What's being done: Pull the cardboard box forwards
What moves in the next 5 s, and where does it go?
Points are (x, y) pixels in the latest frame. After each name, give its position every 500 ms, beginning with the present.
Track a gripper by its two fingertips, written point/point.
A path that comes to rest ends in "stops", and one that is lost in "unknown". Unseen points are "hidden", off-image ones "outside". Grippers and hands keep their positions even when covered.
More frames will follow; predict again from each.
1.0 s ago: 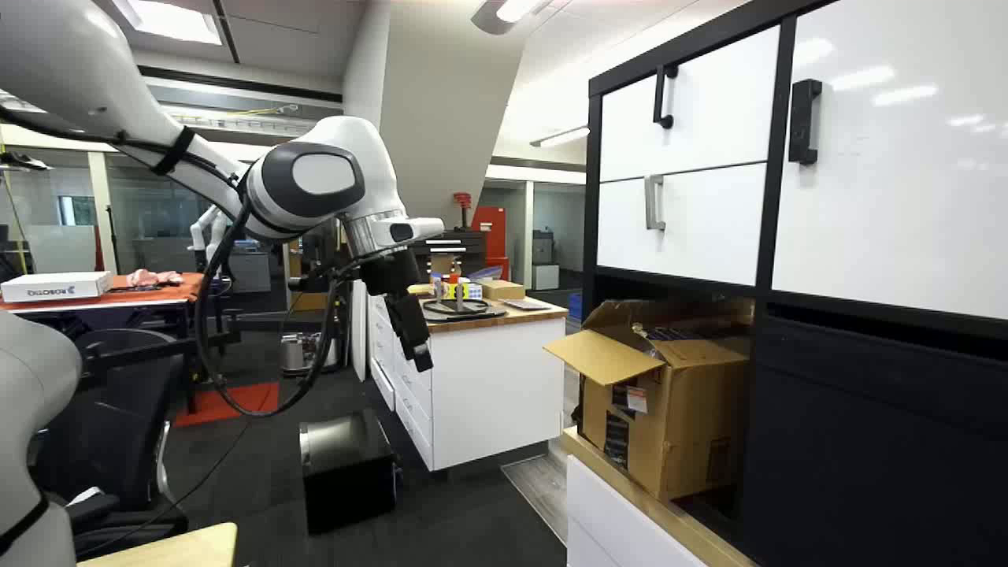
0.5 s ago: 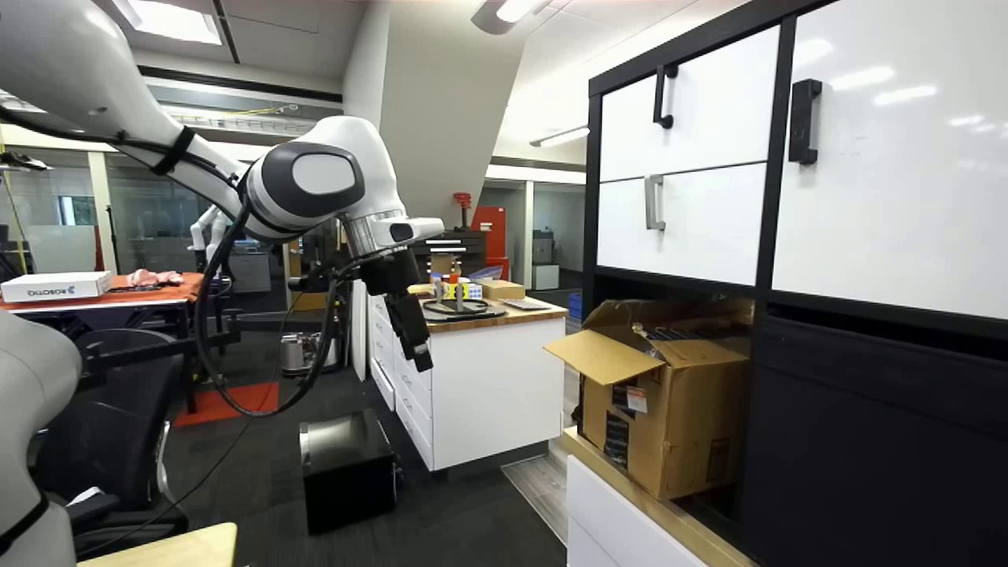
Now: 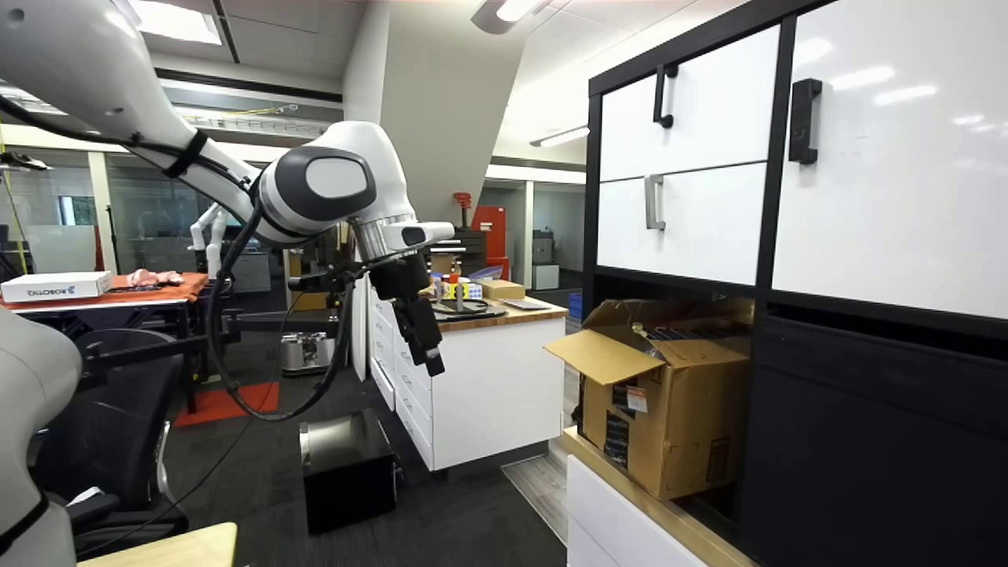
black two-finger gripper: (436, 373)/(419, 362) (491, 372)/(462, 362) (532, 355)/(494, 355) (571, 337)/(525, 347) (595, 324)/(543, 342) (596, 328)/(545, 346) (606, 334)/(558, 353) (617, 342)/(575, 361) (629, 350)/(592, 369) (623, 358)/(601, 371) (611, 367)/(600, 375)

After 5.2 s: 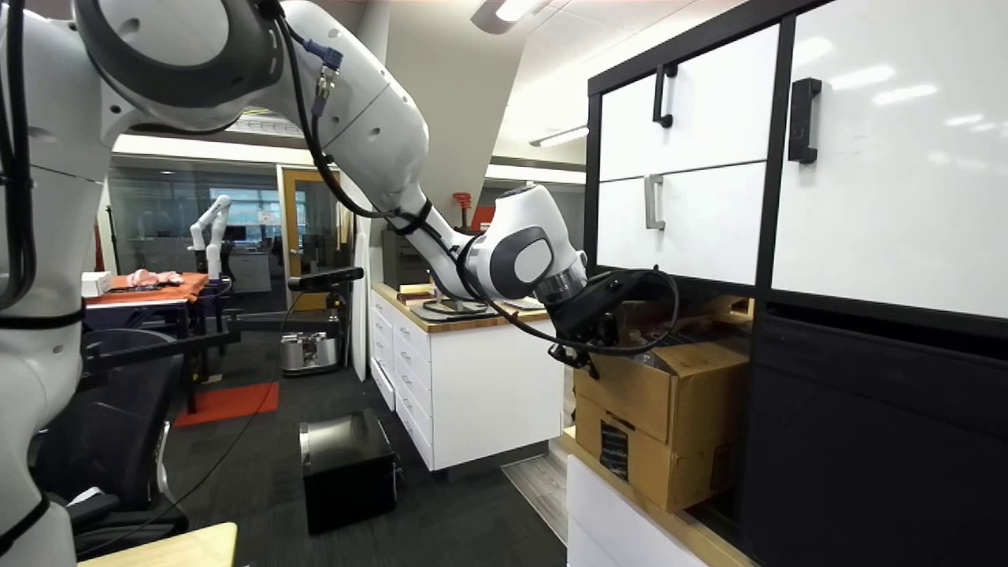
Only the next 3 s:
brown cardboard box: (660, 403) (650, 412) (639, 420) (633, 424) stops
black two-finger gripper: (608, 370)/(597, 378) (587, 379)/(575, 385) (565, 387)/(552, 393) (558, 387)/(538, 396) (571, 368)/(527, 387) (553, 342)/(503, 361) (536, 316)/(478, 335)

